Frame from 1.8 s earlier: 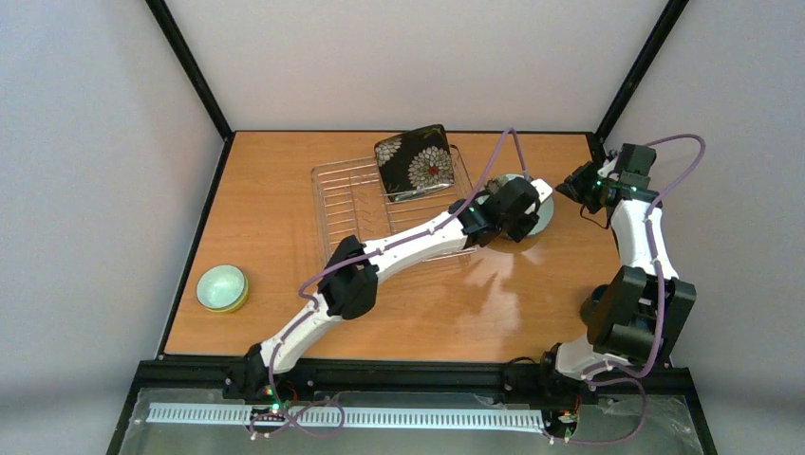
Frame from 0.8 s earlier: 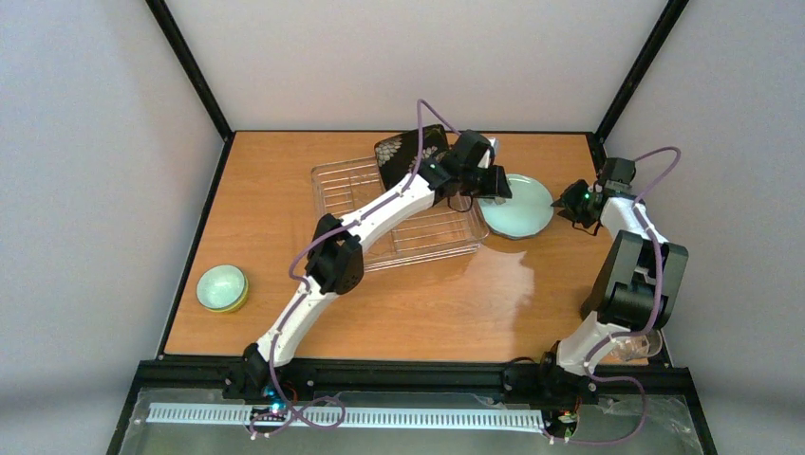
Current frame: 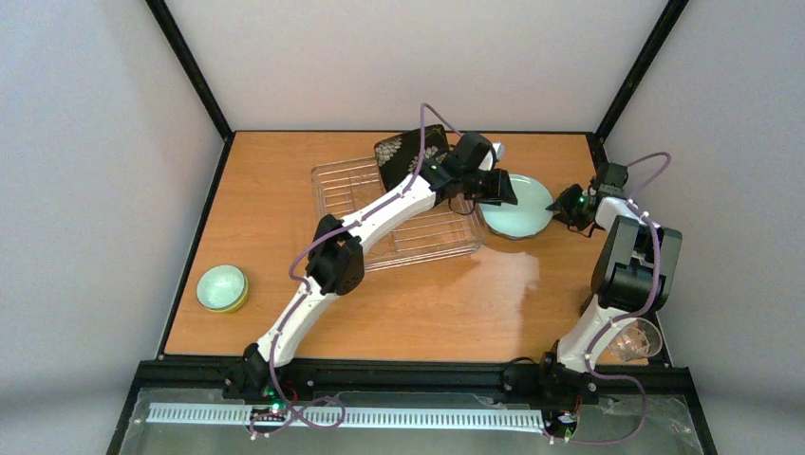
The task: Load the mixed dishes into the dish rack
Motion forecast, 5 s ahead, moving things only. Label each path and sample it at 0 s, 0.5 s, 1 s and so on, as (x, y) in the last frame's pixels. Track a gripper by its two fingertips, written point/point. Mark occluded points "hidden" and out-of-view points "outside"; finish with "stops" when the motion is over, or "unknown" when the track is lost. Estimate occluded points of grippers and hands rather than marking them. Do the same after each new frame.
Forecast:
pale green plate with flower: (517, 206) (515, 202) (512, 197) (513, 196) (514, 195) (515, 194) (515, 193) (515, 192) (511, 188) stops
left gripper: (517, 202)/(511, 207) (517, 204)/(511, 208) (517, 205)/(511, 209) (517, 209)/(510, 212) (517, 214)/(510, 217) (517, 219)/(509, 222) (517, 222)/(509, 227) (517, 224)/(508, 231) stops
right gripper: (546, 207)/(553, 216) (545, 206)/(552, 213) (544, 204)/(550, 210) (544, 203)/(550, 209) (545, 202)/(551, 207) (546, 200)/(551, 205) (546, 196)/(551, 201) (545, 193)/(550, 198) (541, 188)/(546, 193) stops

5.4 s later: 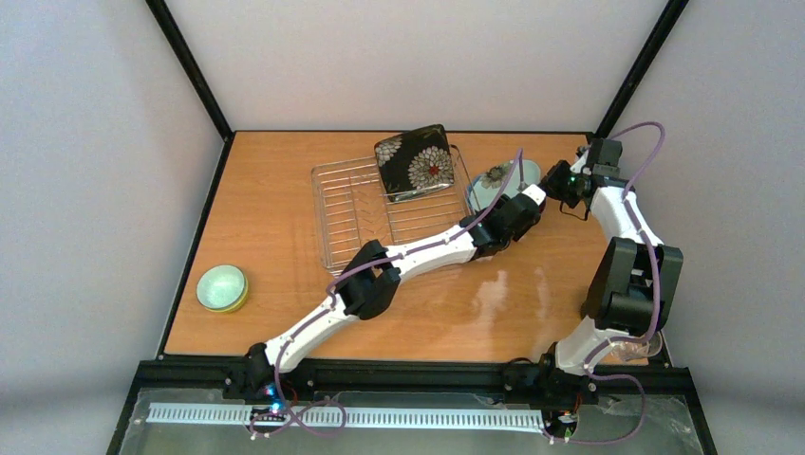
pale green plate with flower: (504, 186) (503, 186) (503, 186) (500, 182) (498, 180) (497, 180) (497, 180) (498, 177) (499, 173) (507, 159) (483, 130)
left gripper: (521, 222)/(513, 233) (509, 210)/(517, 222) (501, 197)/(514, 214) (497, 196)/(512, 207) (495, 195)/(510, 205) (495, 195)/(510, 205) (494, 195)/(509, 205) (493, 196)/(506, 201) (494, 191)/(503, 195) (500, 178)/(507, 182) (481, 147)/(488, 150)
right gripper: (538, 184)/(543, 190) (537, 182)/(542, 190) (536, 182)/(541, 189) (531, 178)/(536, 184) (528, 175)/(533, 180) (527, 172)/(532, 177) (527, 171)/(532, 176) (531, 175)/(536, 180) (535, 176)/(540, 181) (544, 176)/(548, 181) (541, 175)/(546, 180)

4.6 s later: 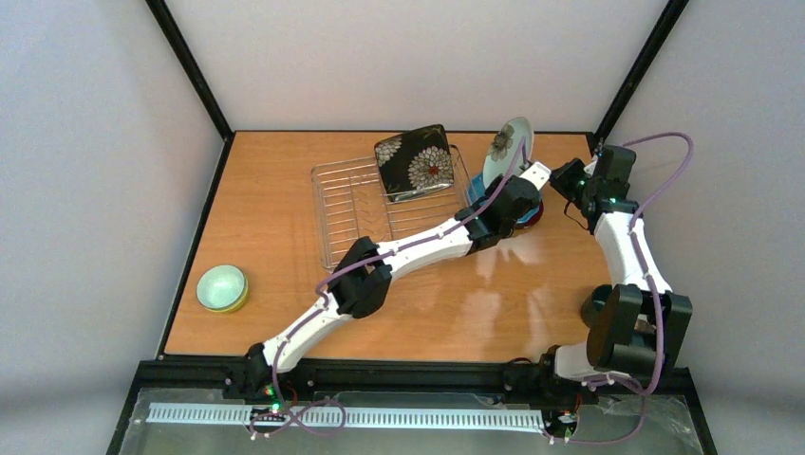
pale green plate with flower: (508, 156) (477, 123) (445, 90) (419, 115) (428, 145) (430, 148) (427, 147) (432, 147) stops
left gripper: (501, 176)/(508, 180) (475, 140)/(483, 143) (450, 103)/(458, 106) (436, 124)/(440, 120) (431, 143)/(435, 139) (421, 143)/(427, 138) (414, 142)/(419, 137) (417, 140)/(423, 133) (423, 138)/(429, 131) (429, 137)/(436, 129) (435, 136)/(443, 127)
right gripper: (546, 176)/(550, 181) (540, 175)/(545, 180) (535, 173)/(540, 178) (516, 163)/(520, 168) (496, 157)/(498, 166) (495, 145)/(496, 151) (482, 147)/(486, 153) (474, 150)/(467, 162) (468, 150)/(460, 161) (462, 149)/(456, 159) (456, 147)/(452, 156)

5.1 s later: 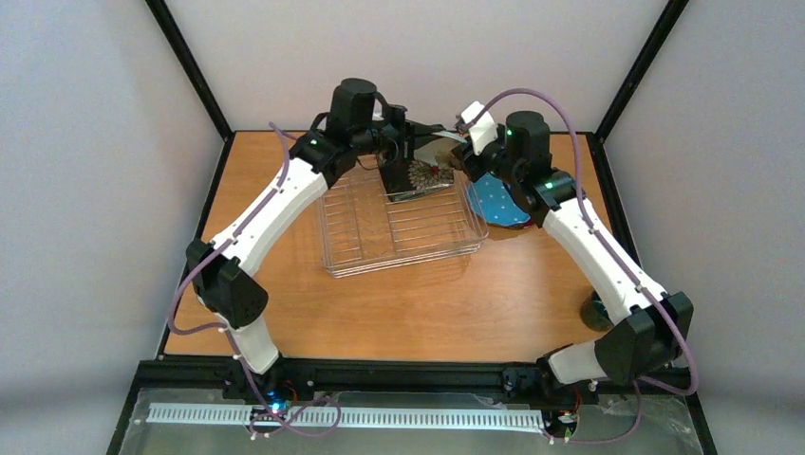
pale green plate with flower: (435, 148) (434, 151) (432, 155) (432, 156) (438, 151) (444, 147) (444, 137) (438, 131) (426, 131) (418, 131) (415, 133)
left gripper: (436, 136)/(444, 127) (436, 132)/(442, 119) (436, 129)/(440, 112) (432, 129)/(434, 108) (411, 144)/(412, 121) (398, 134)/(402, 113) (383, 136)/(385, 124) (374, 139)/(376, 133) (380, 139)/(383, 134) (385, 138)/(389, 134) (386, 131)/(390, 127)
right gripper: (455, 147)/(452, 156) (454, 150)/(451, 158) (453, 152)/(450, 159) (453, 154)/(451, 161) (458, 151)/(459, 159) (464, 150)/(467, 156) (461, 142)/(466, 148) (453, 138)/(457, 143) (441, 140)/(444, 143) (433, 140)/(437, 144) (430, 142)/(434, 145)

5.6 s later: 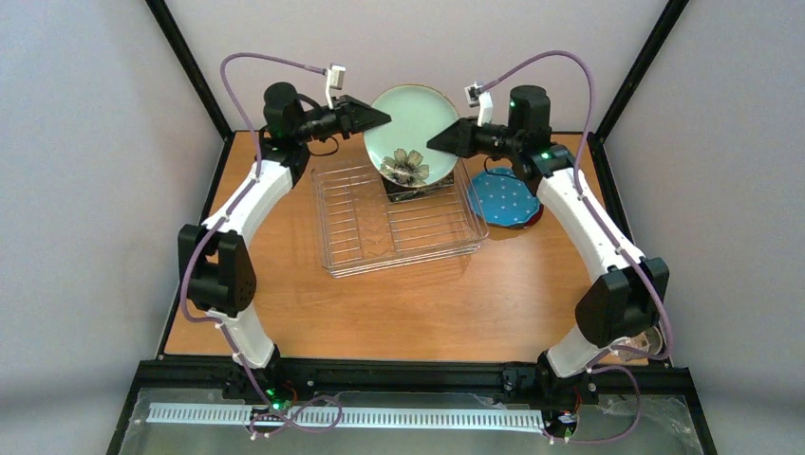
pale green plate with flower: (413, 136) (407, 132) (408, 132) (413, 136) (416, 139) (416, 145) (416, 149) (416, 149) (417, 153) (417, 160) (418, 166)
left gripper: (387, 123)/(391, 118) (382, 120)/(386, 116) (382, 122)/(386, 119) (386, 128)/(389, 124) (387, 133)/(391, 129) (388, 139)/(392, 135) (389, 143)/(392, 139) (390, 141)/(393, 138) (393, 145)/(397, 141) (396, 150)/(401, 146) (400, 156)/(405, 151)
right gripper: (426, 143)/(430, 147) (420, 139)/(424, 143) (420, 137)/(424, 141) (424, 137)/(428, 141) (427, 136)/(431, 141) (434, 135)/(437, 139) (439, 133)/(442, 137) stops

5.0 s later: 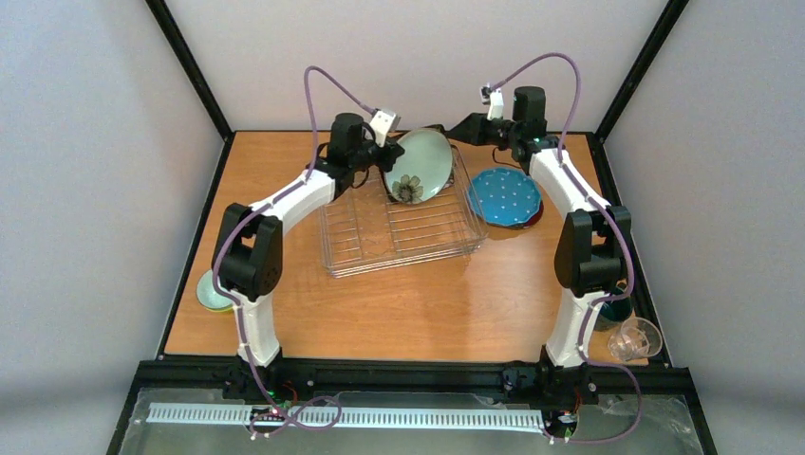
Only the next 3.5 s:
right gripper: (444, 132)/(447, 137) (449, 127)/(451, 132) (453, 123)/(455, 129) (458, 120)/(454, 127) (459, 124)/(453, 132) (459, 128)/(453, 136) (459, 132)/(454, 140) (460, 136)/(453, 145)

